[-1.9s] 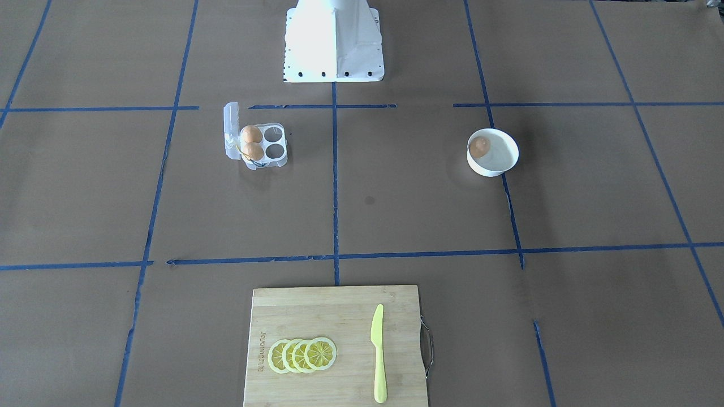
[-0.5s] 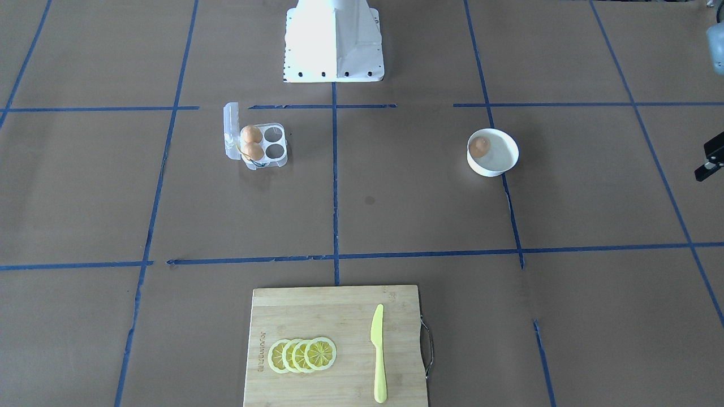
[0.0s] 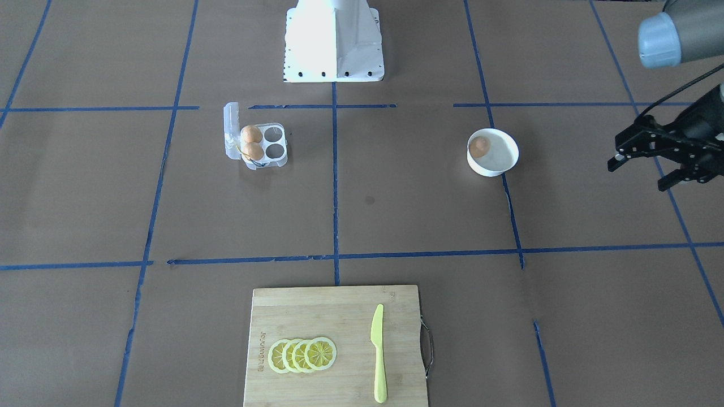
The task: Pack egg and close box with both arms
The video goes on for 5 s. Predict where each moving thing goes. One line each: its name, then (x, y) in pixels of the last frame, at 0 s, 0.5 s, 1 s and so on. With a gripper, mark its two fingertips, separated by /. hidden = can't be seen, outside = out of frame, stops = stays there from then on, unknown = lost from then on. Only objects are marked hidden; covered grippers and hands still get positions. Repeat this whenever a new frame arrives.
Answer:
robot's left gripper: (658, 187)/(610, 168) (589, 153)/(546, 148) (538, 142)/(503, 141) (520, 142)/(486, 141) (515, 144)/(484, 144) (509, 147)/(480, 148) (507, 149)/(479, 150) stops

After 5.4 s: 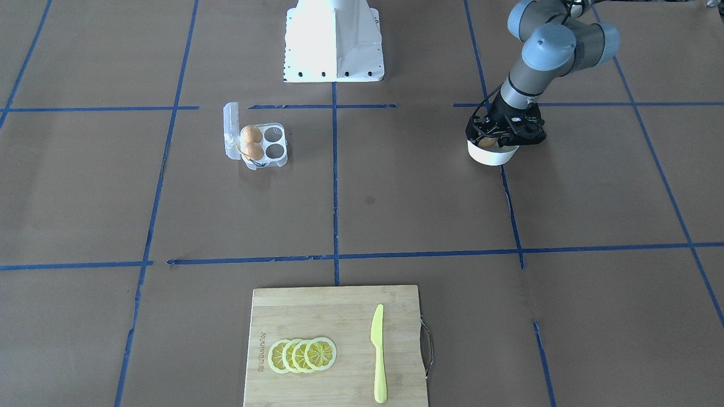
brown egg: (488, 140) (488, 139) (486, 137) (469, 137) (440, 139) (377, 128) (322, 125) (286, 133) (272, 139) (270, 143) (271, 145)
robot's left gripper: (498, 146)/(472, 147) (495, 145)/(473, 146) (496, 143)/(473, 145) (491, 150)/(466, 153) (463, 151)/(436, 155) (386, 136)/(361, 136) (312, 132)/(290, 128) (281, 142)/(259, 137) (280, 147)/(257, 142) (283, 148)/(253, 141) (286, 143)/(252, 132)

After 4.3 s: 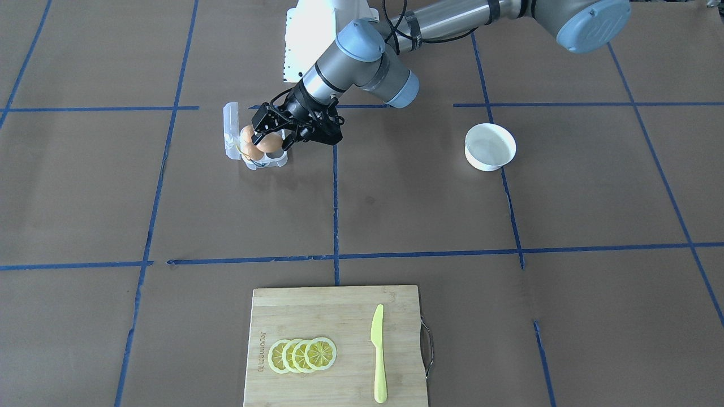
robot's left gripper: (280, 148)/(255, 143) (283, 144)/(249, 134) (311, 138)/(275, 128) (366, 137)/(325, 128) (432, 146)/(386, 140) (510, 151)/(459, 148) (578, 162)/(523, 160) (602, 166)/(546, 164) (610, 168)/(554, 166) (649, 167)/(593, 161) outside/(687, 161)
robot's right gripper: outside outside outside outside (121, 160)/(87, 165) (177, 136)/(148, 143) (198, 124)/(195, 125) (248, 121)/(248, 121) (318, 117)/(317, 118) (324, 122)/(298, 131) (254, 166)/(206, 174)

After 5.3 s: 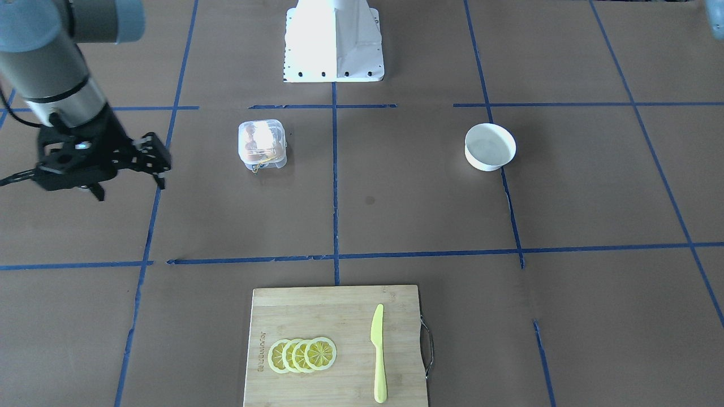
robot's right gripper: (161, 186)/(105, 197) (16, 170)/outside outside outside outside outside outside outside outside stops

